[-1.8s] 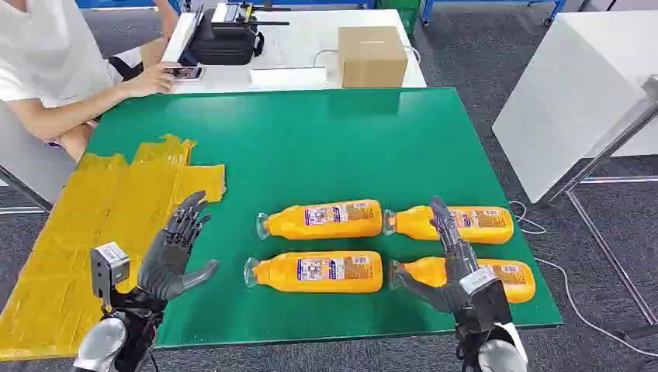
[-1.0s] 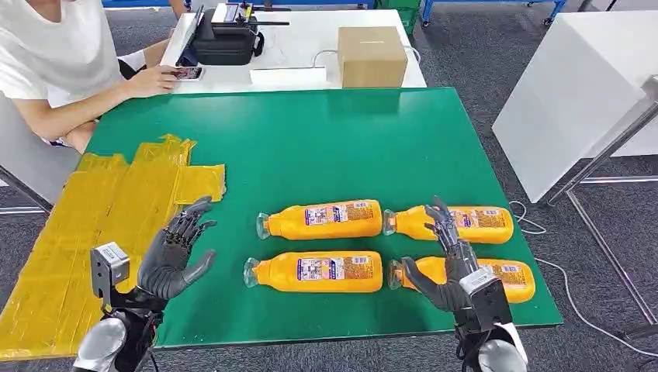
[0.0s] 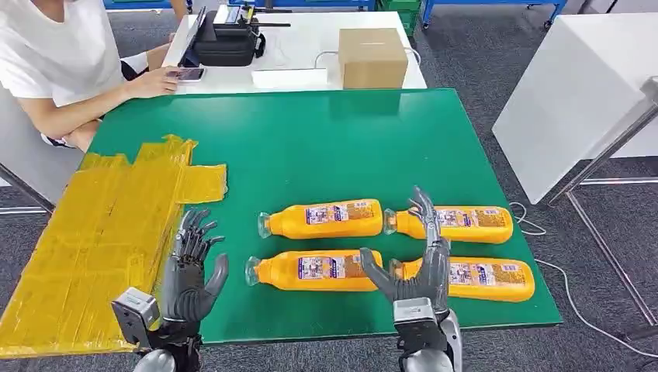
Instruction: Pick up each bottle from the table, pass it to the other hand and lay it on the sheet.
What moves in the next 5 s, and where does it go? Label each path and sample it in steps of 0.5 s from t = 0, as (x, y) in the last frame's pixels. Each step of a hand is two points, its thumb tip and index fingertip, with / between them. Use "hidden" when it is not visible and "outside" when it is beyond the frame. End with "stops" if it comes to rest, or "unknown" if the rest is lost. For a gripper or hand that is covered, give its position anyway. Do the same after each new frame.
orange detergent bottle: (322, 220) (322, 220) (322, 220) (322, 220) (322, 220) (322, 220) (323, 219) (325, 218) (324, 192) (342, 157) (307, 177)
left robot hand: (223, 256)/(207, 211) (231, 256)/(212, 209) (240, 256)/(219, 206) (250, 249)/(231, 200) (255, 245)/(237, 195) (259, 241)/(243, 192) (263, 238)/(247, 189) (266, 235)/(252, 186) stops
right robot hand: (364, 250)/(415, 190) (359, 240)/(388, 176) (352, 229)/(362, 165) (337, 215)/(342, 163) (336, 219)/(340, 173) (339, 227)/(342, 187) (345, 227)/(348, 193) (353, 226)/(356, 196) (358, 217)/(365, 177) (352, 204)/(377, 165) (313, 231)/(339, 187)
person's right hand: (180, 69)/(179, 80) (179, 70)/(182, 78) (178, 71)/(184, 76) (175, 70)/(181, 76) (172, 68)/(176, 74) (168, 65)/(171, 72) stops

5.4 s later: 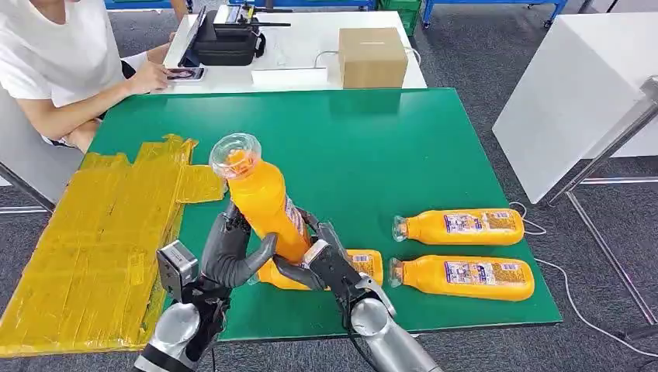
orange detergent bottle: (267, 203) (261, 208) (257, 208) (247, 199) (205, 179) (136, 164) (147, 200) (167, 224) (170, 223) (165, 220) (161, 216)
left robot hand: (273, 235)/(247, 191) (271, 237)/(245, 195) (269, 236)/(242, 195) (260, 226)/(228, 188) (221, 204)/(188, 165) (157, 184)/(138, 136) (162, 214)/(164, 172) (177, 238)/(184, 200) (180, 236)/(185, 196) (205, 228)/(196, 178) (231, 219)/(207, 160)
right robot hand: (276, 260)/(298, 210) (271, 262)/(293, 210) (270, 262)/(292, 210) (273, 265)/(296, 203) (294, 262)/(327, 184) (336, 245)/(389, 166) (339, 244)/(389, 165) (326, 255)/(350, 180) (332, 265)/(334, 196) (330, 267)/(328, 210) (328, 269)/(322, 224)
person's right hand: (164, 67)/(172, 75) (164, 66)/(173, 74) (164, 63)/(172, 69) (163, 63)/(171, 70) (164, 63)/(171, 72) (164, 63)/(171, 71) (162, 64)/(170, 72) (163, 65)/(171, 73) (163, 65)/(171, 73) (159, 111)/(160, 120) (155, 157)/(149, 168)

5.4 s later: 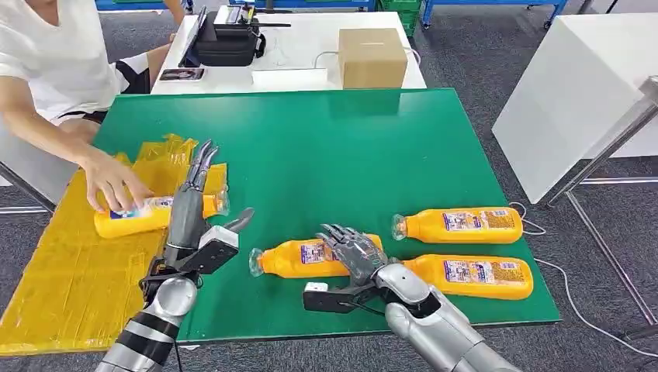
orange detergent bottle: (157, 214) (169, 84) (171, 78) (173, 72) stops
orange detergent bottle: (320, 257) (320, 257) (315, 241) (309, 226) (347, 196) (365, 176) (309, 193) (274, 206) (252, 216) (250, 216) (240, 205)
left robot hand: (251, 212)/(216, 146) (252, 211)/(217, 146) (258, 219)/(223, 151) (263, 227)/(228, 155) (267, 233)/(245, 159) (271, 237)/(258, 164) (275, 237)/(260, 175) (274, 237)/(267, 174) (270, 237)/(276, 165) (269, 236)/(275, 190) (264, 222)/(238, 188)
right robot hand: (327, 270)/(318, 235) (329, 270)/(321, 236) (329, 264)/(326, 222) (329, 257)/(331, 209) (347, 233)/(367, 189) (354, 217)/(385, 175) (312, 234)/(333, 185) (285, 248)/(300, 195) (269, 260)/(280, 204) (267, 261)/(278, 203) (277, 255)/(299, 191)
person's right hand: (152, 194)/(141, 206) (156, 84)/(186, 108) (155, 78)/(173, 94) (154, 72)/(159, 80) (156, 68)/(162, 78) (157, 64)/(164, 76) (155, 62)/(163, 73) (153, 59)/(161, 70) stops

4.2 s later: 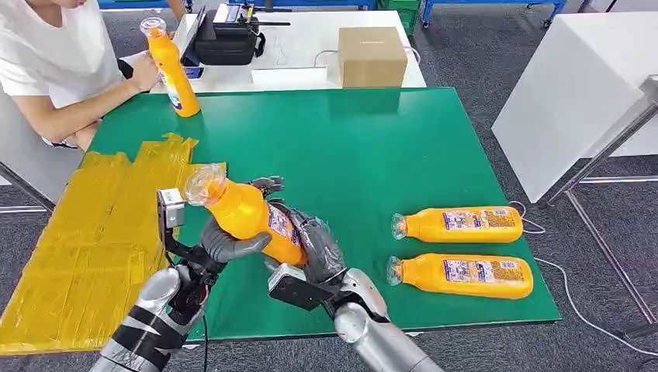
orange detergent bottle: (251, 216) (250, 217) (234, 196) (206, 202) (175, 215) (166, 224) (175, 226) (180, 227) stops
left robot hand: (269, 236)/(281, 180) (268, 236)/(270, 196) (261, 213)/(216, 183) (234, 216)/(199, 185) (202, 226)/(191, 192) (190, 233)/(192, 198) (197, 233)/(200, 198) (203, 232)/(202, 195) (203, 226)/(181, 185) (203, 215)/(147, 170) (198, 212)/(137, 168)
right robot hand: (268, 260)/(278, 203) (266, 261)/(278, 203) (284, 251)/(313, 182) (308, 242)/(346, 168) (334, 233)/(378, 157) (343, 229)/(388, 151) (333, 227)/(374, 149) (326, 227)/(364, 151) (336, 225)/(374, 152) (354, 219)/(393, 151) (406, 221)/(429, 162)
person's right hand: (150, 56)/(158, 66) (150, 56)/(158, 66) (150, 56)/(159, 67) (150, 56)/(159, 66) (149, 55)/(159, 65) (149, 55)/(158, 65) (150, 57)/(160, 68) (152, 59)/(161, 69) (151, 58)/(161, 68) (150, 54)/(159, 66) (141, 73)/(154, 86)

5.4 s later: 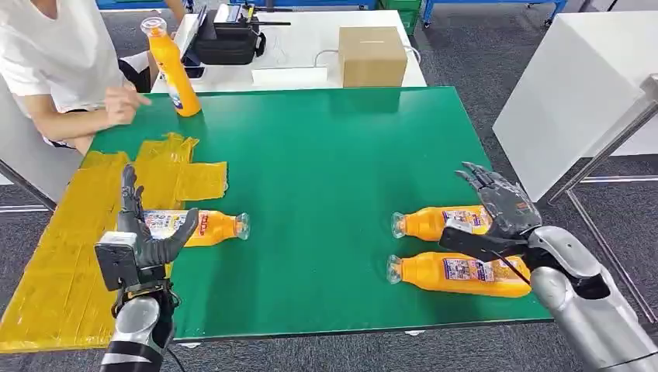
orange detergent bottle: (180, 228) (180, 228) (153, 201) (156, 135) (176, 90) stops
orange detergent bottle: (461, 226) (461, 226) (461, 226) (462, 223) (464, 216) (460, 210) (452, 187) (421, 153) (365, 150) (306, 168) (256, 191)
left robot hand: (194, 211)/(130, 166) (207, 215)/(146, 166) (219, 214)/(162, 163) (231, 213)/(179, 159) (241, 212)/(193, 160) (244, 216)/(197, 164) (246, 221)/(199, 167) (255, 221)/(212, 164) (275, 217)/(241, 152) (287, 217)/(259, 145) (289, 217)/(265, 142)
right robot hand: (448, 223)/(458, 172) (465, 218)/(480, 171) (469, 223)/(482, 182) (482, 227)/(490, 195) (490, 232)/(500, 202) (486, 232)/(498, 201) (477, 220)/(493, 182) (431, 200)/(458, 158) (356, 200)/(391, 163) (310, 217)/(337, 172) (275, 239)/(293, 187)
person's right hand: (134, 87)/(150, 102) (142, 206)/(126, 232) (137, 171)/(123, 202) (146, 128)/(154, 155) (167, 98)/(191, 115) (159, 79)/(174, 92) (153, 66)/(164, 77) stops

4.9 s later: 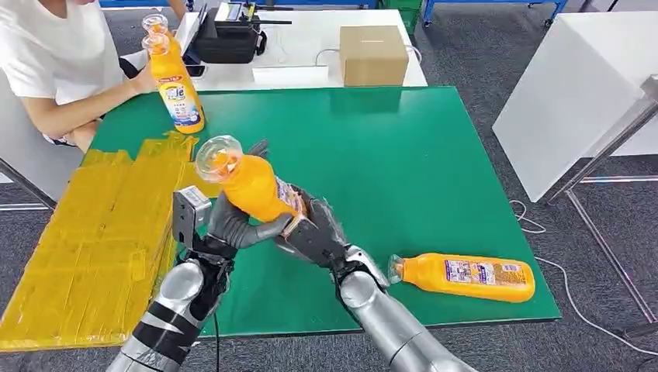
orange detergent bottle: (257, 190) (247, 195) (238, 197) (218, 191) (174, 194) (131, 214) (141, 227) (166, 225) stops
left robot hand: (290, 217)/(266, 142) (281, 219)/(268, 159) (273, 218)/(265, 176) (242, 212)/(233, 171) (187, 215)/(186, 169) (152, 225)/(150, 189) (165, 239)/(162, 200) (203, 237)/(191, 190) (222, 243)/(200, 192) (226, 246)/(190, 193) (217, 245)/(174, 188)
right robot hand: (276, 238)/(294, 186) (271, 239)/(285, 191) (269, 241)/(278, 194) (270, 251)/(282, 188) (292, 256)/(312, 175) (338, 245)/(364, 164) (350, 239)/(381, 160) (347, 239)/(376, 161) (351, 237)/(374, 162) (374, 247)/(383, 179) (402, 263)/(397, 200)

